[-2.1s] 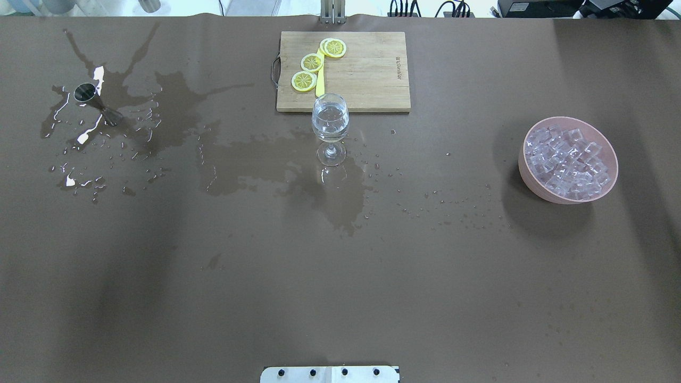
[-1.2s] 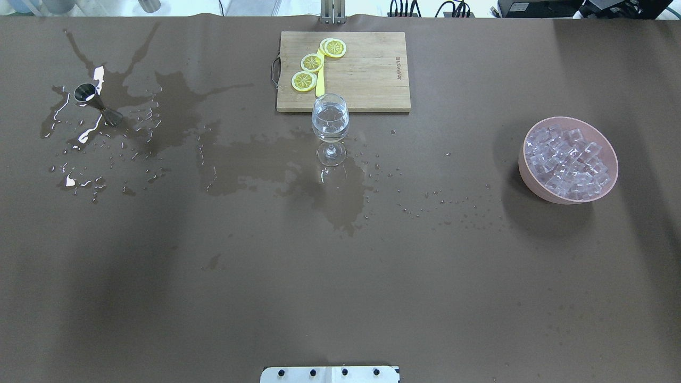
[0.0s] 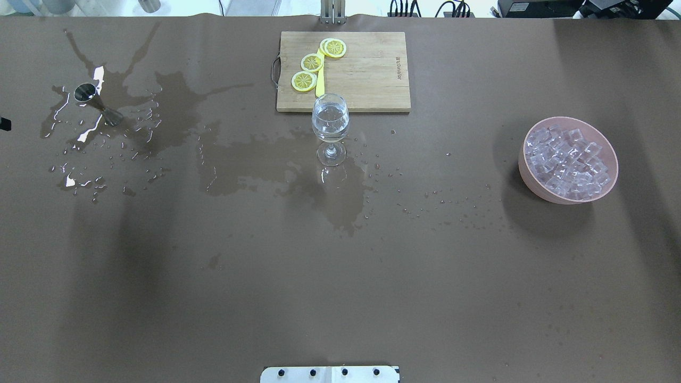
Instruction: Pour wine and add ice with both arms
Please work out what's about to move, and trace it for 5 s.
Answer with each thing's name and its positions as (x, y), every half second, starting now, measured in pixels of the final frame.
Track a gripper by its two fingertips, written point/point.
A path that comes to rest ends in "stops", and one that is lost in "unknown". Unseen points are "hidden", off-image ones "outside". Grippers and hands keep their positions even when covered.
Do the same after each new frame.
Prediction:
robot's left gripper: outside/(9, 128) (10, 128)/(46, 120) (43, 128)/(77, 121) (55, 129)/(89, 121) (64, 128)/(97, 122) (70, 125)/(104, 120) (74, 120)/(109, 117) (83, 120)/(118, 118) (84, 121)/(119, 120) stops
robot's right gripper: outside outside outside outside outside (661, 96)/outside (581, 111)/(624, 113) (552, 129)/(594, 129) (543, 140)/(581, 139) (538, 146)/(576, 146) (538, 147)/(573, 150)

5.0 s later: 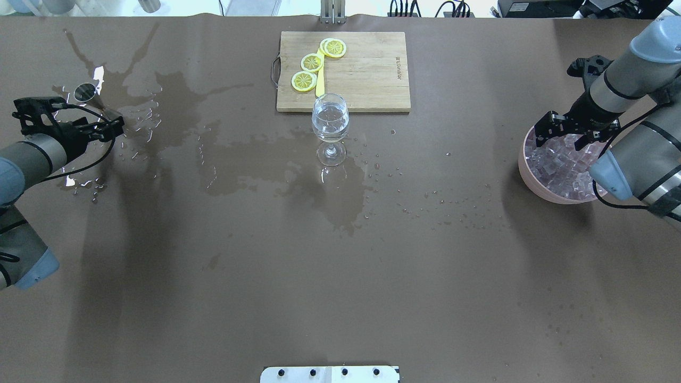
robot's left gripper: (89, 120)/(122, 120) (90, 118)/(122, 119) (87, 114)/(119, 115) (87, 106)/(119, 106) (90, 102)/(116, 102) (95, 100)/(117, 100) (95, 101)/(115, 101) (97, 100)/(114, 100) (101, 99)/(112, 99) stops
robot's right gripper: (538, 147)/(573, 150) (537, 150)/(572, 153) (536, 154)/(563, 157) (531, 153)/(549, 155) (527, 148)/(544, 150) (531, 142)/(549, 144) (534, 142)/(552, 144) (535, 142)/(553, 144) (538, 138)/(556, 141) stops

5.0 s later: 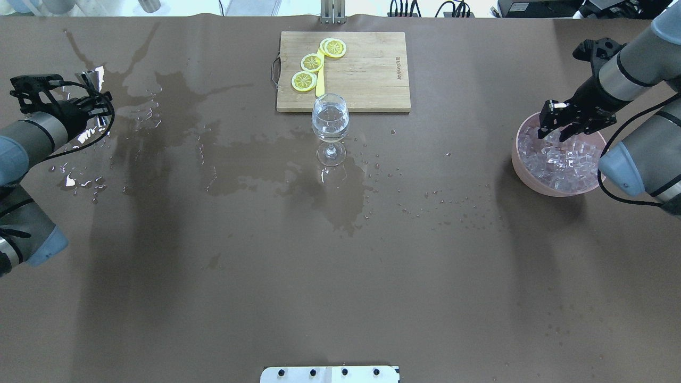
steel jigger: (96, 91) (86, 76) (74, 68) (66, 61) (71, 55) (90, 55) (112, 55) (136, 56) (190, 65) (244, 73) (267, 78)
robot's left gripper: (101, 95)/(110, 95) (93, 79)/(102, 79) (80, 68)/(89, 67) (74, 63)/(83, 62) (80, 57)/(89, 56) (92, 51)/(101, 51) (109, 51)/(118, 51) (144, 61)/(154, 61) (197, 70)/(207, 70) (248, 81)/(258, 82) (270, 83)/(280, 84)
robot's right gripper: (539, 138)/(557, 140) (539, 138)/(557, 140) (538, 137)/(557, 140) (539, 138)/(557, 140) (538, 138)/(557, 140) (531, 142)/(555, 145) (508, 158)/(534, 162) (515, 151)/(540, 154) (534, 146)/(560, 149) (539, 153)/(564, 156) (529, 163)/(556, 166)

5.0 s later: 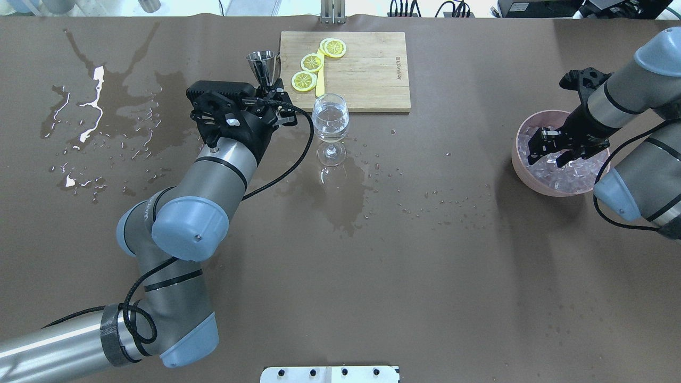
steel jigger: (267, 78) (278, 101) (290, 119) (300, 118) (302, 111) (301, 97) (303, 94) (304, 96) (306, 98) (308, 100) (311, 102)
clear ice cube: (533, 161) (534, 163) (533, 164) (536, 158) (544, 150) (549, 138) (553, 131) (560, 126) (565, 115) (561, 108) (559, 103)
robot's left gripper: (269, 83)/(280, 84) (281, 107)/(292, 108) (290, 122)/(301, 124) (302, 121)/(312, 122) (302, 113)/(312, 115) (299, 99)/(310, 101) (300, 99)/(311, 101) (300, 101)/(311, 103) (303, 104)/(313, 106) (304, 106)/(315, 108) (307, 108)/(318, 111)
robot's right gripper: (530, 163)/(556, 166) (526, 168)/(552, 169) (526, 165)/(537, 166) (528, 159)/(537, 160) (538, 148)/(547, 149) (543, 136)/(552, 138) (545, 130)/(554, 132) (553, 125)/(563, 126) (558, 114)/(568, 116) (554, 108)/(564, 109) (550, 104)/(560, 105)

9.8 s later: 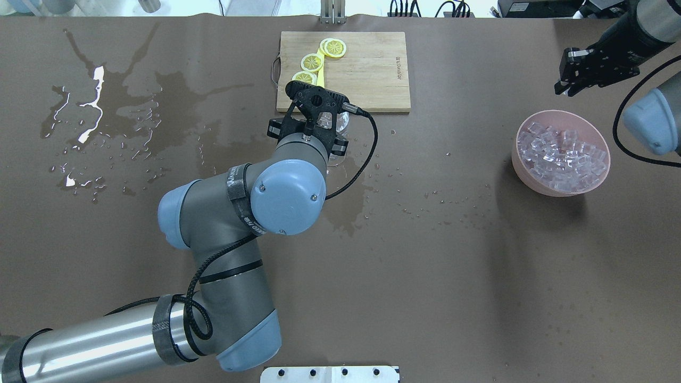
steel jigger: hidden hidden hidden hidden hidden hidden hidden hidden hidden (269, 106) (236, 91)
clear ice cube: (564, 94) (548, 90) (534, 89) (522, 89) (507, 90) (490, 93) (479, 95) (473, 95) (473, 95) (473, 94) (453, 94)
robot's left gripper: (307, 122)/(317, 125) (306, 122)/(316, 125) (306, 123)/(316, 126) (308, 123)/(318, 126) (307, 123)/(317, 126) (305, 124)/(315, 127) (307, 122)/(318, 124) (304, 120)/(315, 122) (291, 117)/(302, 119) (269, 119)/(279, 121) (239, 103)/(249, 105)
robot's right gripper: (555, 93)/(565, 95) (541, 90)/(551, 91) (527, 89)/(537, 90) (515, 88)/(526, 89) (500, 90)/(511, 91) (483, 92)/(494, 94) (467, 94)/(478, 96) (464, 95)/(475, 96) (465, 95)/(476, 96) (465, 94)/(476, 95) (446, 92)/(457, 94)

